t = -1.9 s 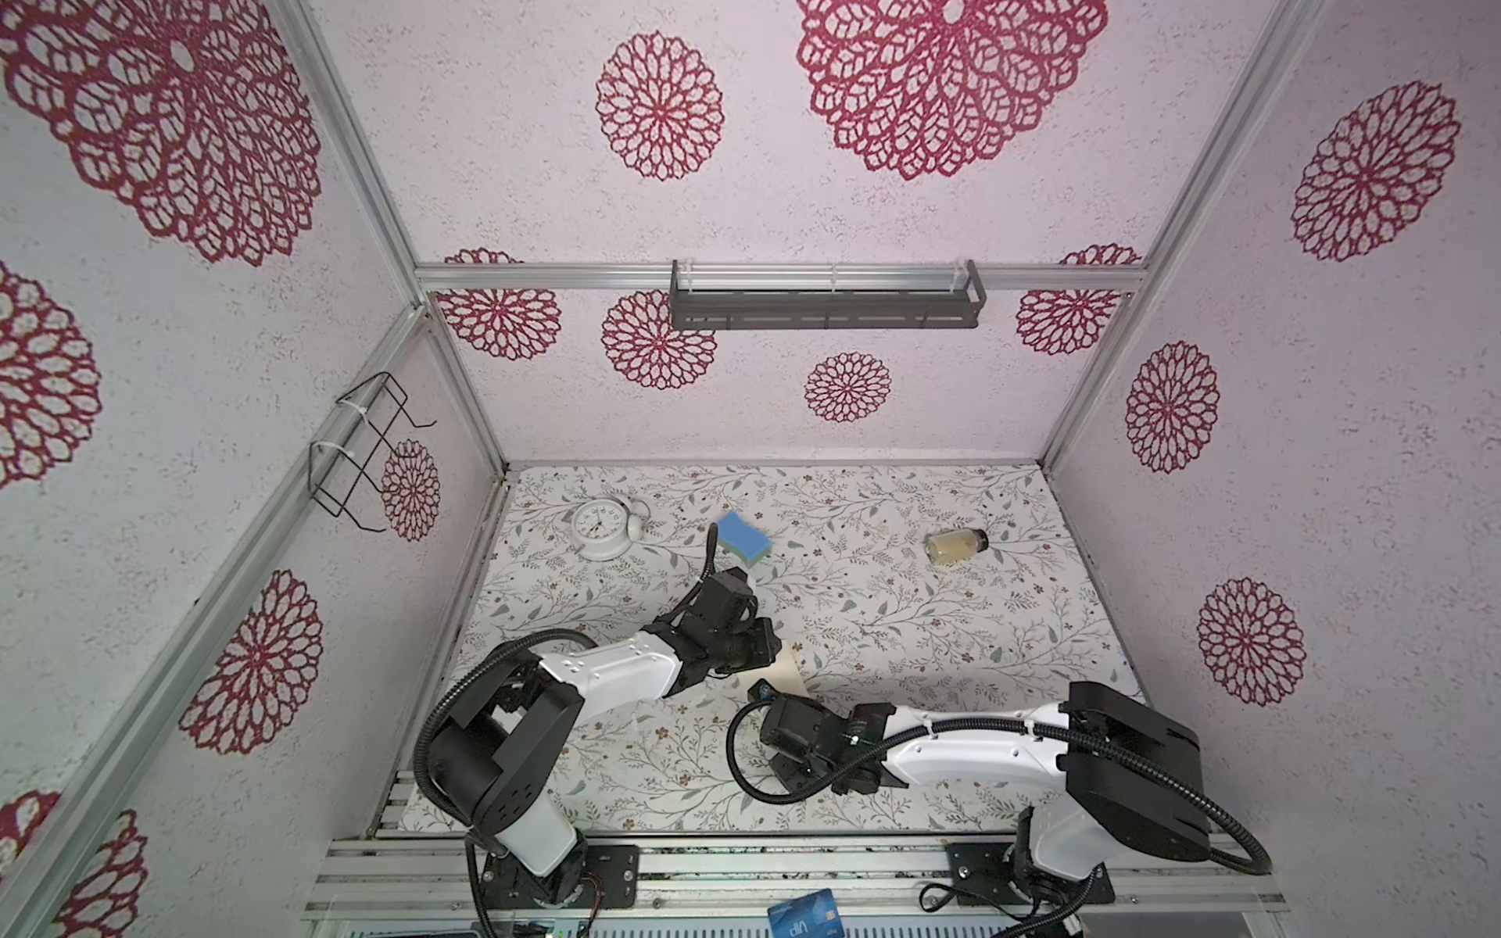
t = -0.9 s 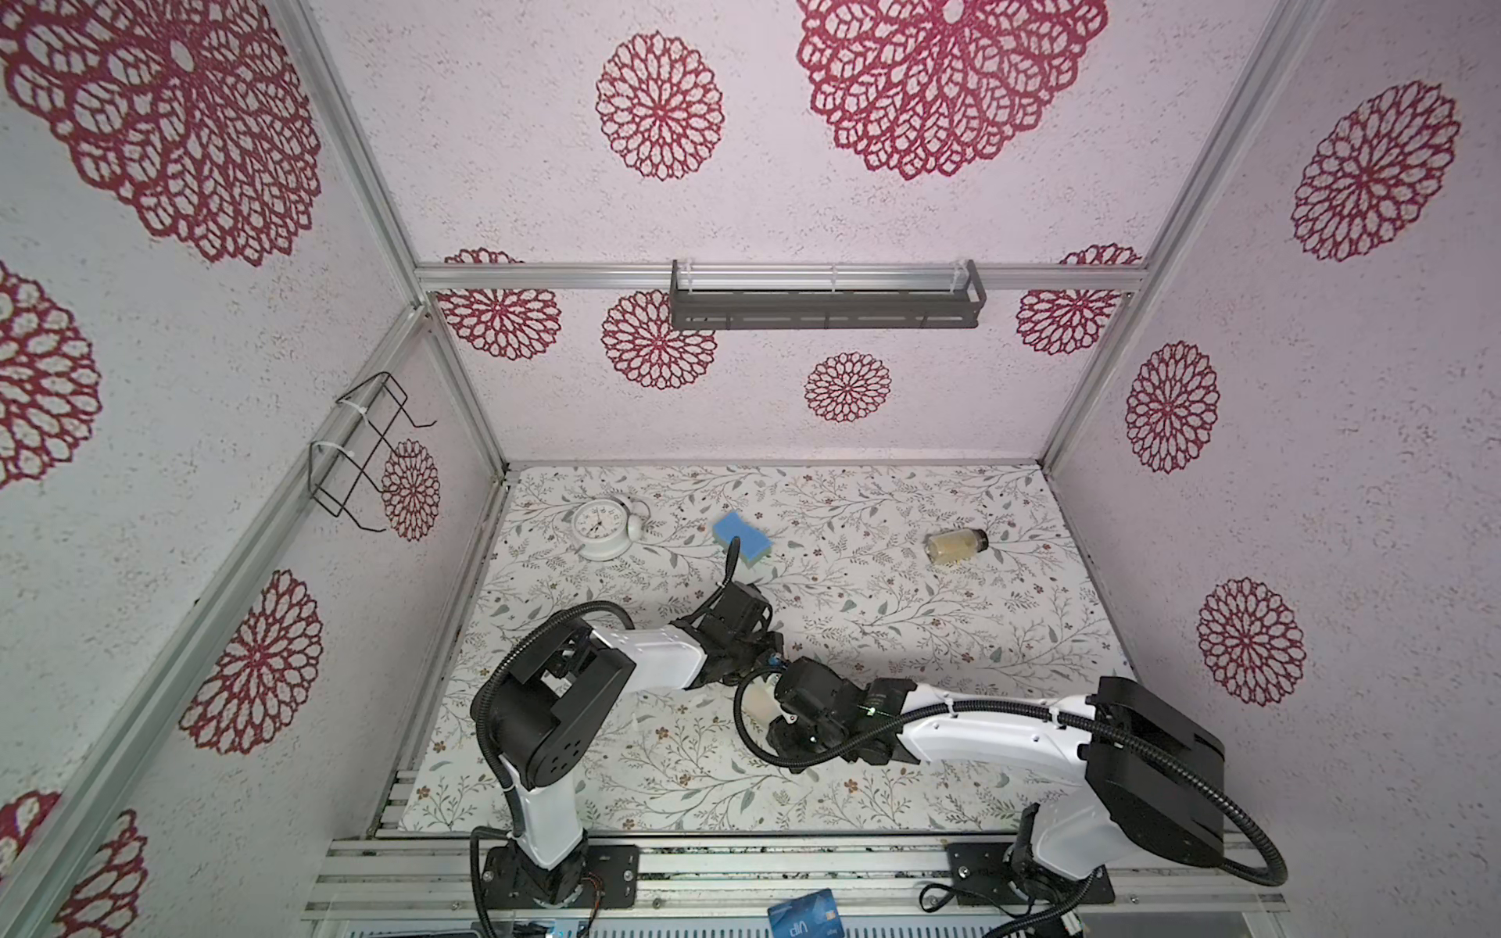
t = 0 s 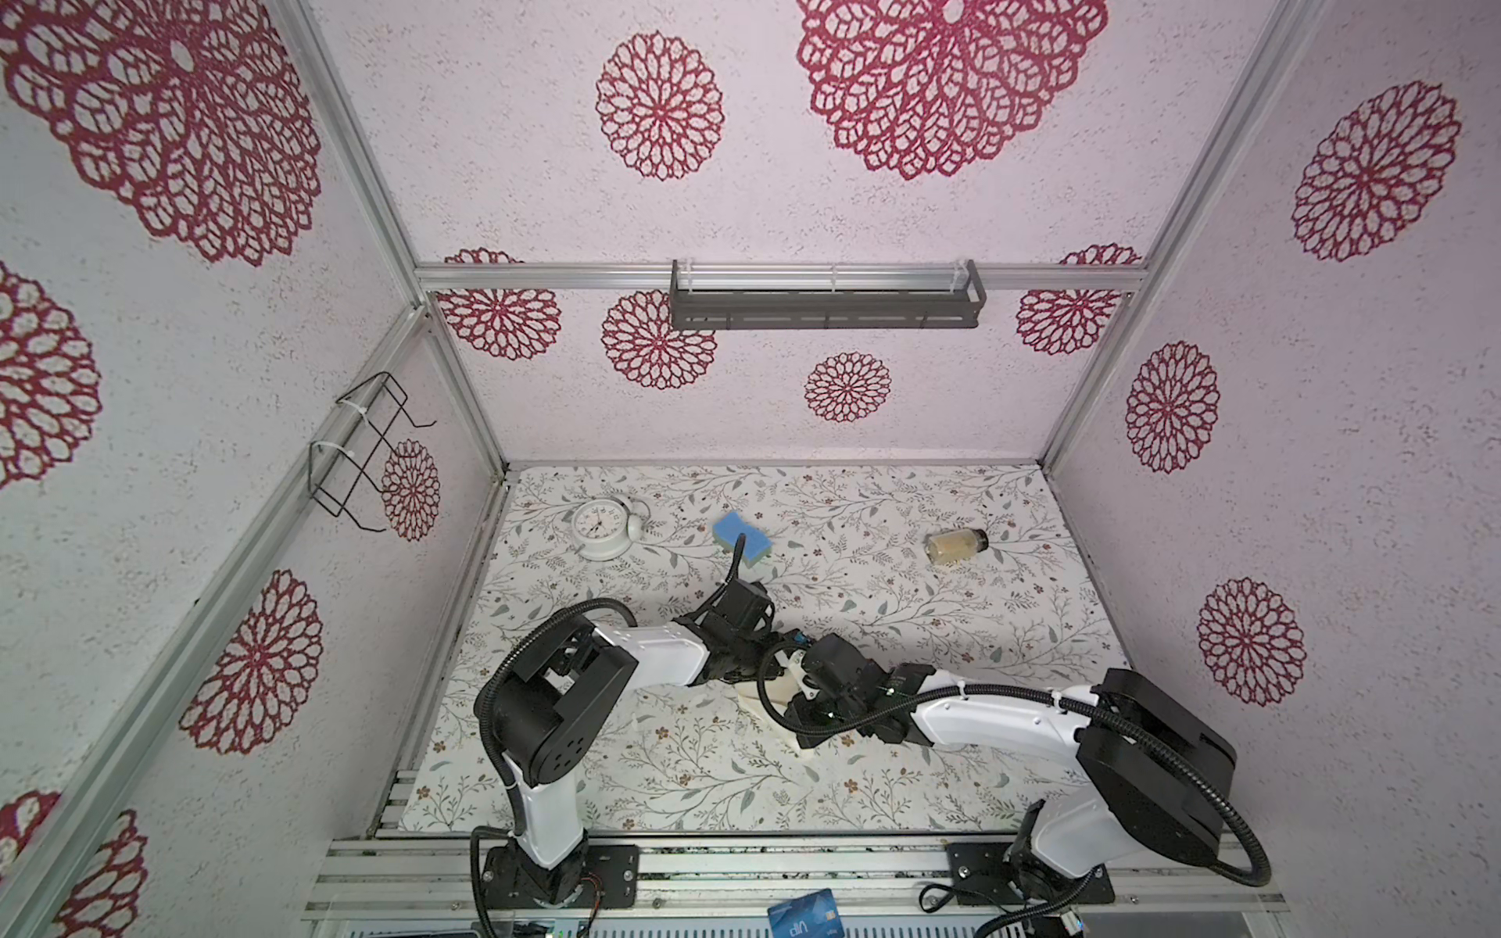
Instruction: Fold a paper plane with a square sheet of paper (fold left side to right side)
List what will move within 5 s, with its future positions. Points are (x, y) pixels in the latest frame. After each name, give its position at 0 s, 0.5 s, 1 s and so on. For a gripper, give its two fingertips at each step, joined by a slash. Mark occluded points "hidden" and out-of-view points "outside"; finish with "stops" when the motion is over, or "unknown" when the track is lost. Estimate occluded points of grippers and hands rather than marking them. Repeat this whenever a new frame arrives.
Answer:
left gripper: (774, 668)/(781, 661) (774, 668)/(781, 661) (772, 668)/(779, 661) (767, 673)/(774, 666) (766, 674)/(773, 667) (765, 675)/(772, 668) (765, 675)/(772, 668) (762, 674)/(769, 665) (757, 695)/(763, 679) (758, 728)/(762, 710) (765, 732)/(767, 715)

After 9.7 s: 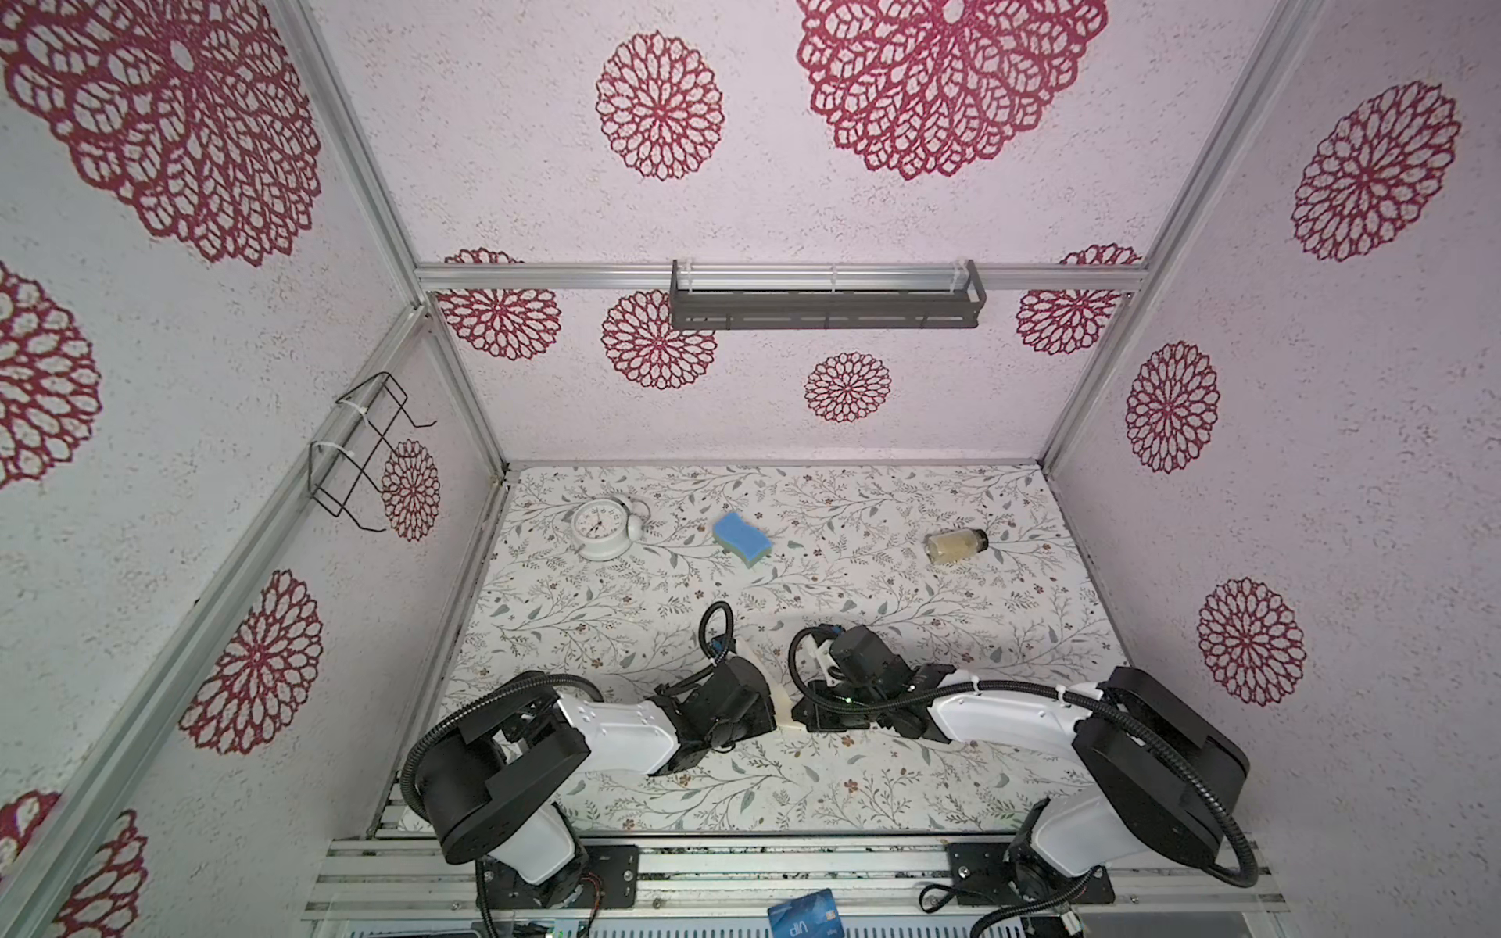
left gripper: (769, 729)/(772, 718) (771, 728)/(773, 718) (773, 728)/(775, 718) (774, 727)/(776, 718) (777, 728)/(780, 719) (789, 732)/(794, 723) (795, 734)/(800, 725) (799, 738)/(803, 728) (804, 743)/(809, 734) (804, 747)/(810, 738) (784, 759)/(791, 745)
right gripper: (795, 720)/(793, 708) (795, 722)/(792, 711) (795, 725)/(791, 713) (800, 729)/(795, 718) (826, 731)/(824, 719) (818, 720)/(815, 709) (817, 734)/(813, 723) stops

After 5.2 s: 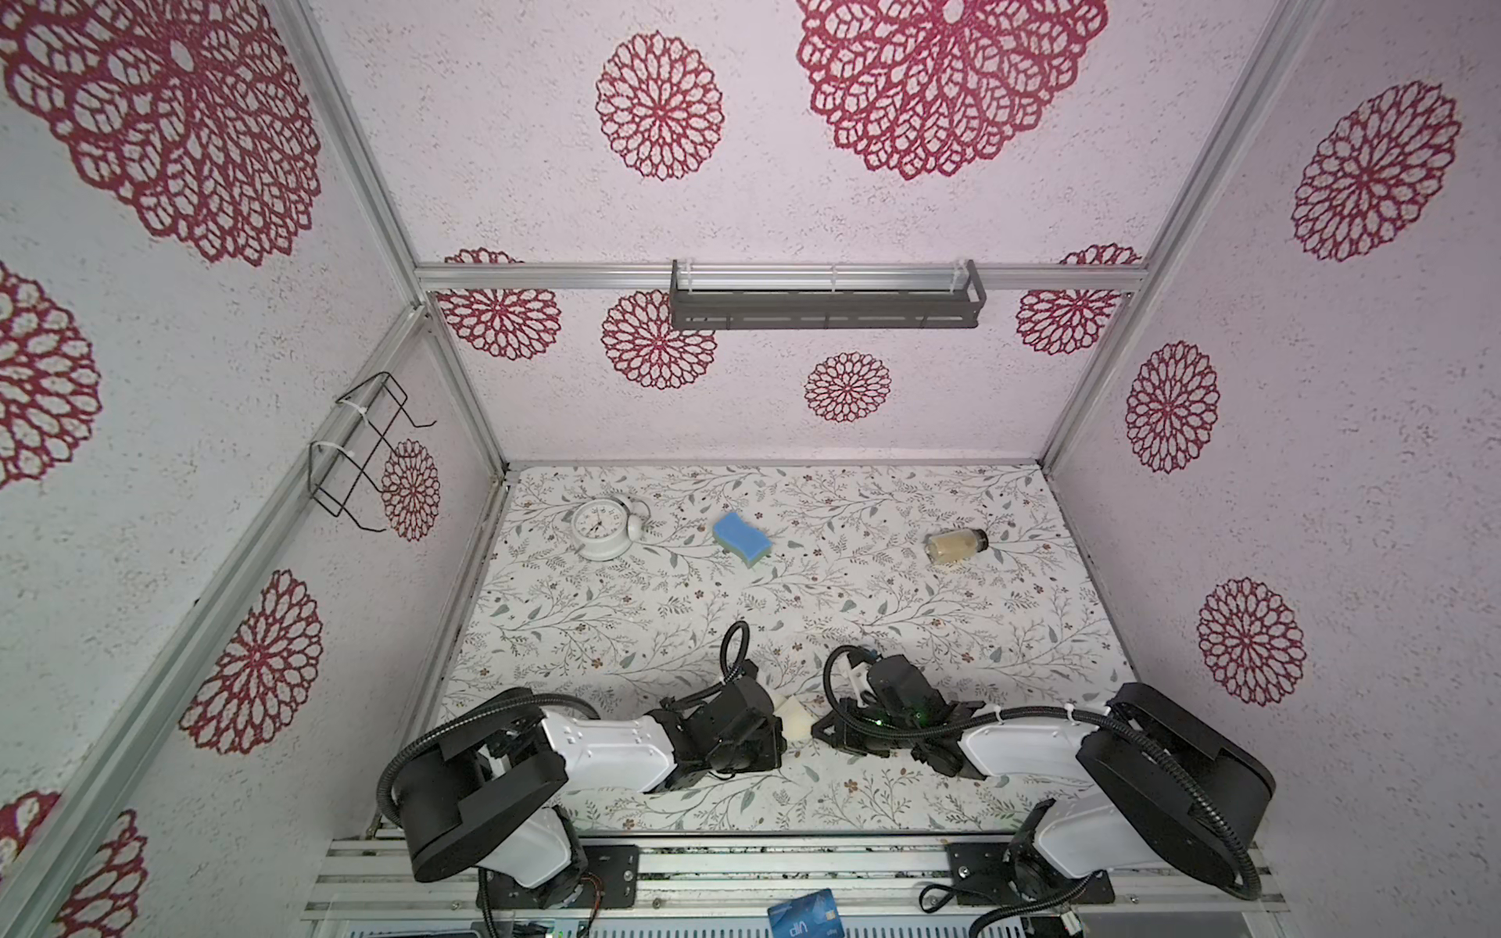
left gripper: (774, 764)/(781, 748) (784, 756)/(791, 742) (794, 748)/(801, 736) (800, 742)/(807, 732) (790, 746)/(797, 735) (773, 749)/(780, 736) (756, 754)/(765, 738) (740, 757)/(750, 740) (725, 760)/(734, 741) (721, 752)/(728, 735) (759, 734)/(764, 721)

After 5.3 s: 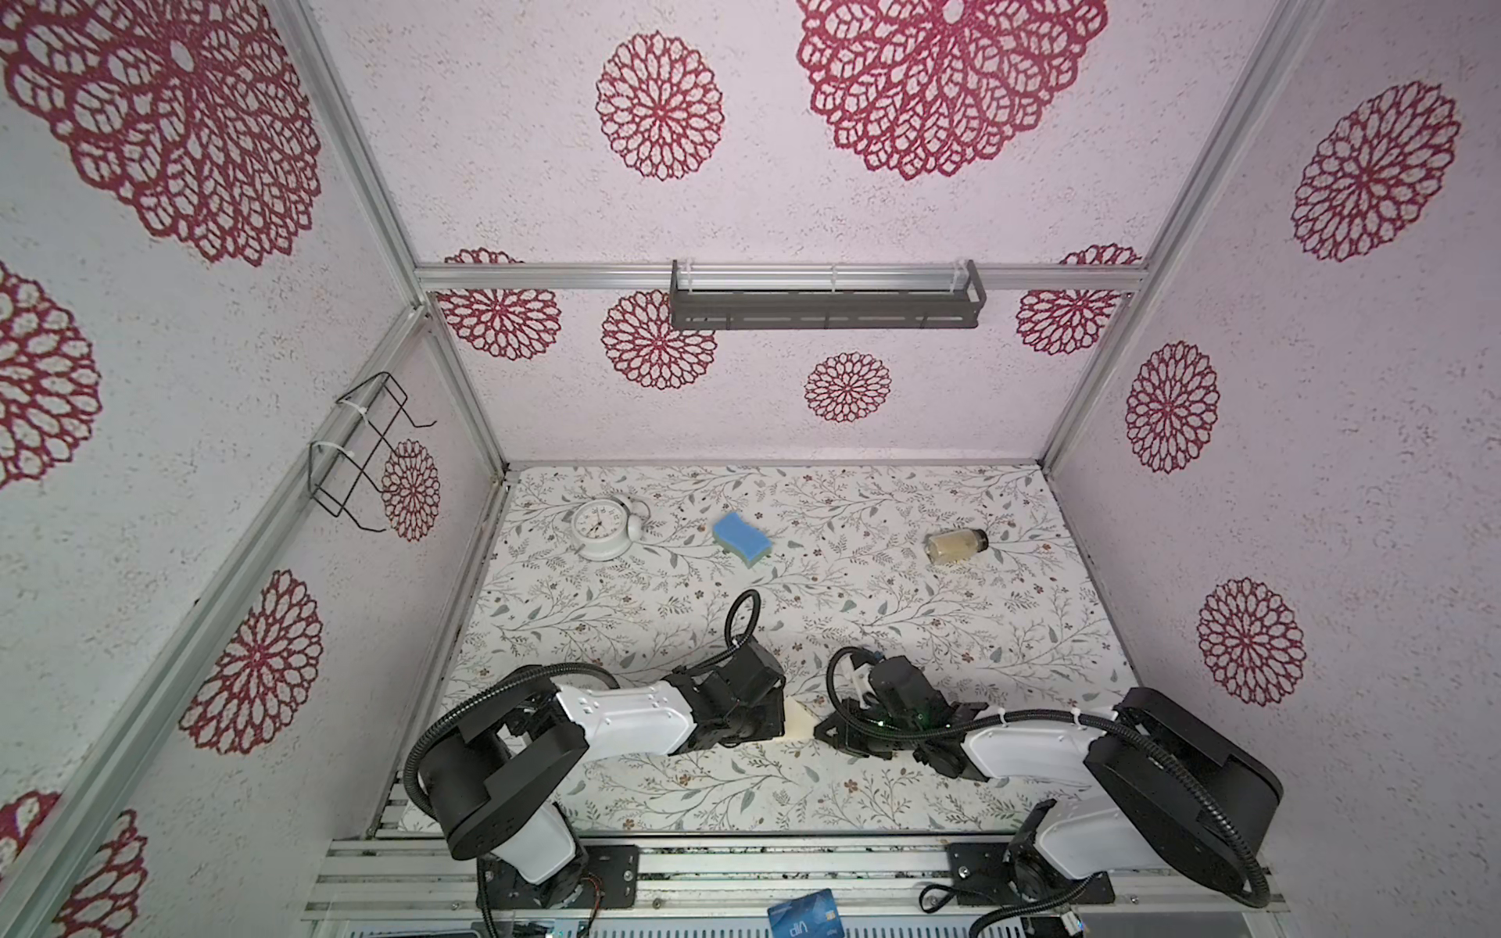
cream paper sheet: (762, 706) (781, 699) (795, 692) stops
left gripper: (776, 734)/(781, 722) (791, 727)/(796, 715) (789, 718)/(796, 703) (769, 721)/(776, 702) (769, 736)/(776, 715) (814, 718)/(821, 699) (809, 727)/(814, 715) (809, 727)/(814, 715) (809, 727)/(814, 715) (810, 725)/(815, 712) (813, 717)/(819, 699)
right gripper: (816, 739)/(814, 729) (845, 733)/(842, 722) (863, 713)/(861, 701) (862, 714)/(859, 702) (858, 715)/(854, 706) (858, 713)/(856, 703) (840, 722)/(837, 713) (839, 722)/(837, 713) (848, 724)/(846, 714) (856, 727)/(853, 716) (866, 718)/(864, 706)

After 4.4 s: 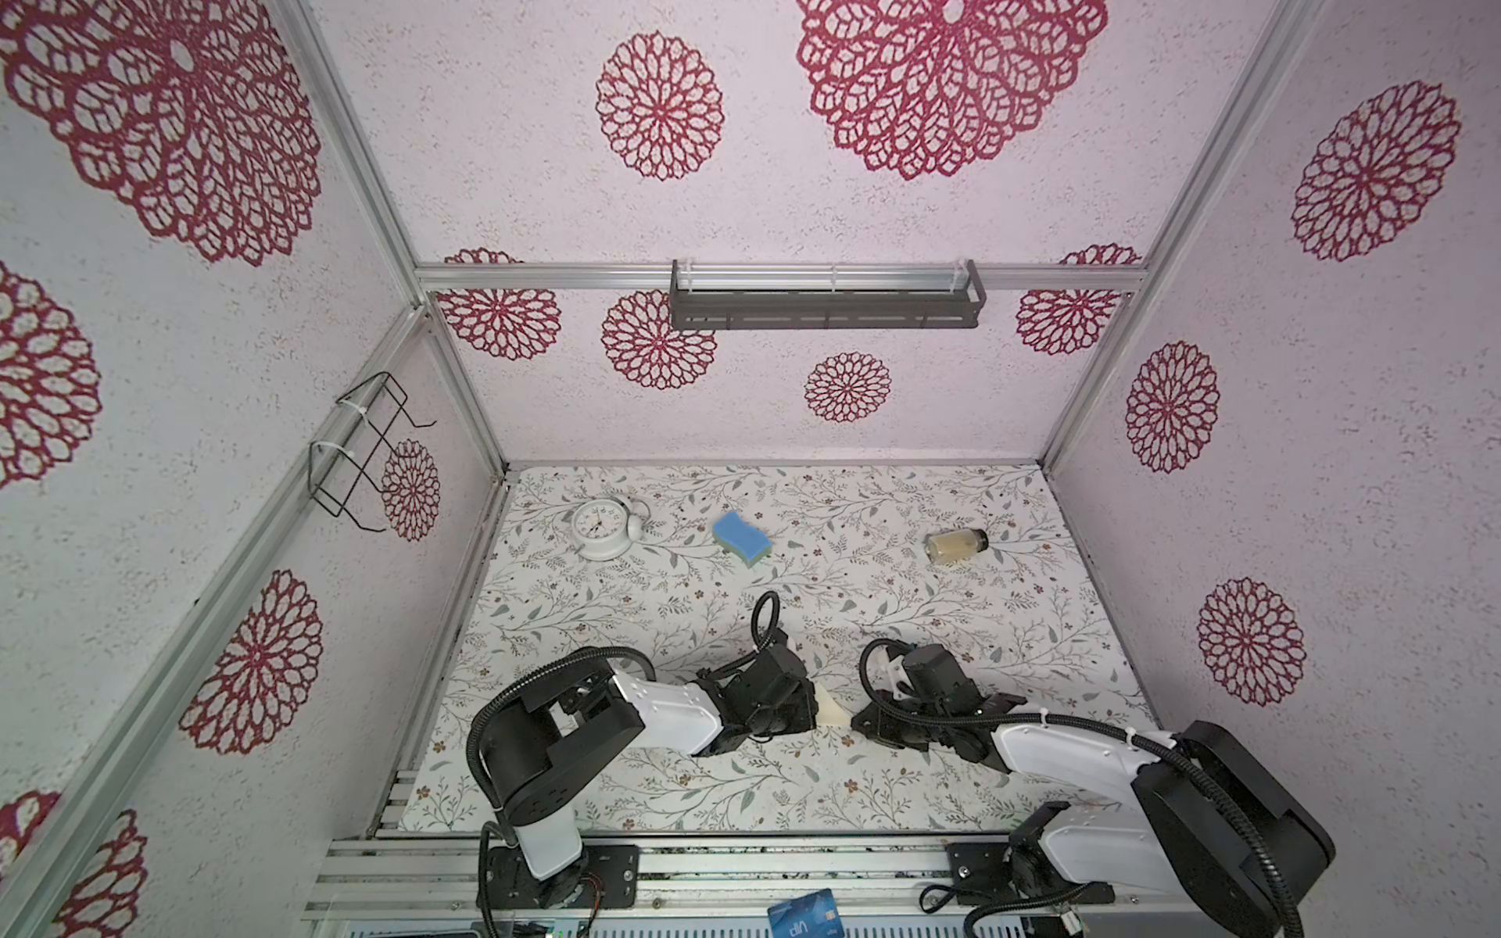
left gripper: (809, 727)/(814, 715) (812, 718)/(818, 701) (815, 710)/(822, 688) (758, 746)/(769, 720) (779, 734)/(788, 706) (786, 725)/(795, 701) (787, 720)/(794, 698) (785, 718)/(790, 696) (781, 717)/(786, 696) stops
right gripper: (854, 729)/(851, 718) (864, 720)/(862, 708) (875, 710)/(873, 698) (865, 708)/(863, 699) (861, 708)/(858, 699) (861, 708)/(858, 699) (861, 713)/(858, 702) (861, 714)/(857, 701) (841, 719)/(837, 703) (817, 730)/(812, 713) (807, 734)/(802, 718)

